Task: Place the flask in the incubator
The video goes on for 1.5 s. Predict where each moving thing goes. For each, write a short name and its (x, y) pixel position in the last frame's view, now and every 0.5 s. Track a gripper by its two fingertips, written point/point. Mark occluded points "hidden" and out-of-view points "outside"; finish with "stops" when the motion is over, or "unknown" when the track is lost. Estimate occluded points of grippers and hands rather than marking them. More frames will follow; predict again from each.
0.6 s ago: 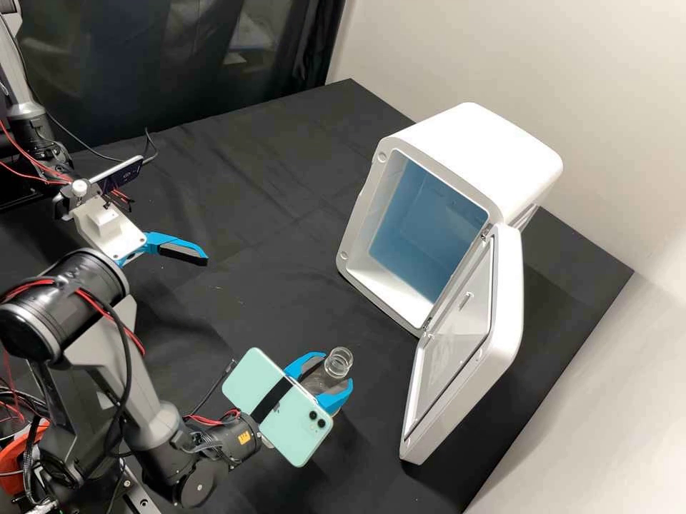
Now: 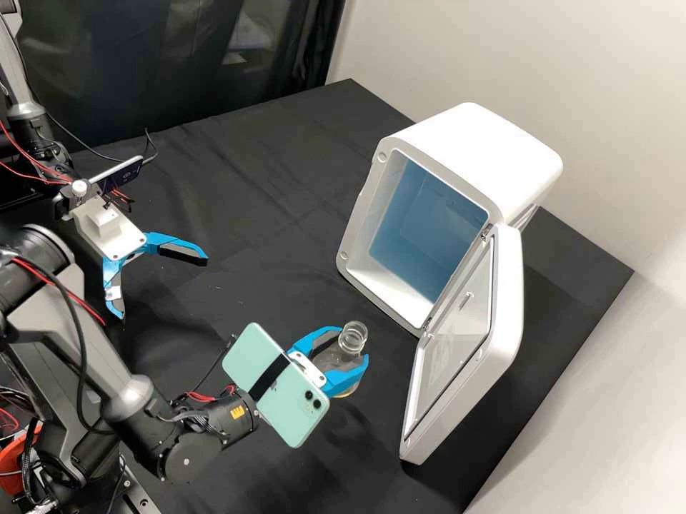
clear glass flask: (343, 363) (335, 340) stops
robot's left gripper: (120, 309)/(201, 254) (148, 300)/(219, 245) (189, 270)/(239, 219) (195, 258)/(241, 209)
robot's right gripper: (345, 374) (336, 354) (337, 358) (327, 350)

